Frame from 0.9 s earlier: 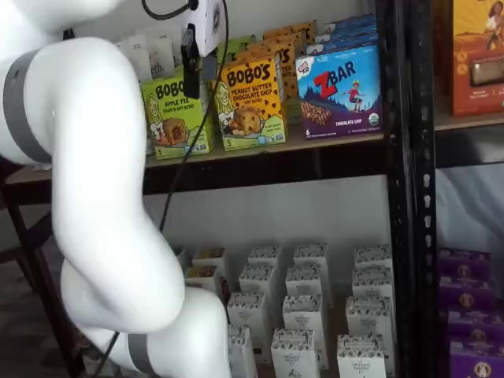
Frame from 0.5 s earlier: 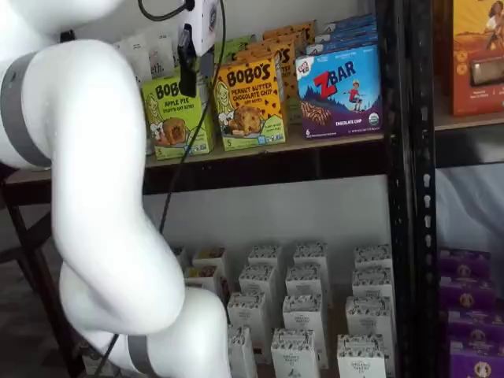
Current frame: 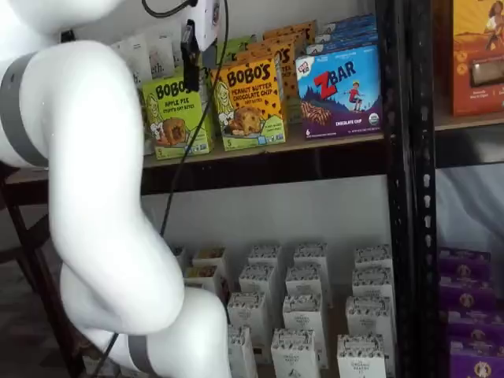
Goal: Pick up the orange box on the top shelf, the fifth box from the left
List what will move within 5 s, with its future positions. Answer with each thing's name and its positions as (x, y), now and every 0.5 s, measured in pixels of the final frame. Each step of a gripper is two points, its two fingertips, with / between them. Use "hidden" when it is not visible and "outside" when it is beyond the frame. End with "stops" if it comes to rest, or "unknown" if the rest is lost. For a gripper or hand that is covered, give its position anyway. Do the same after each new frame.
gripper: (193, 87)/(210, 67) (213, 82)/(227, 62) (227, 66)/(240, 42) (234, 63)/(247, 39) (234, 71)/(246, 47) (233, 76)/(245, 55) (232, 81)/(244, 60) (233, 87)/(244, 67) (233, 93)/(244, 73) (233, 96)/(245, 75) (232, 98)/(244, 77)

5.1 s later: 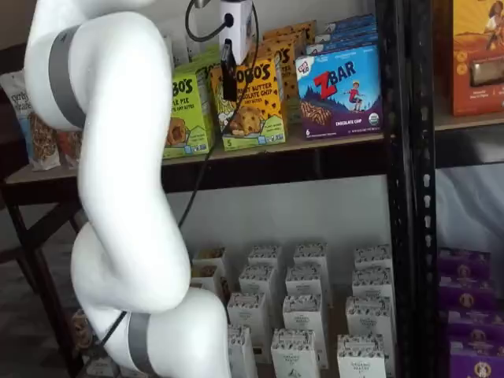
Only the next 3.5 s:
orange Bobo's peanut butter chocolate chip box: (250, 102) (249, 103) (249, 103) (249, 103) (248, 103) (248, 103) (244, 102) (235, 98)
gripper: (232, 98)/(243, 77) (233, 97)/(241, 83) (233, 98)/(241, 83) (233, 98)/(241, 83) (233, 96)/(240, 84) (234, 95)/(239, 85) (230, 93)/(236, 83) (221, 88)/(227, 79)

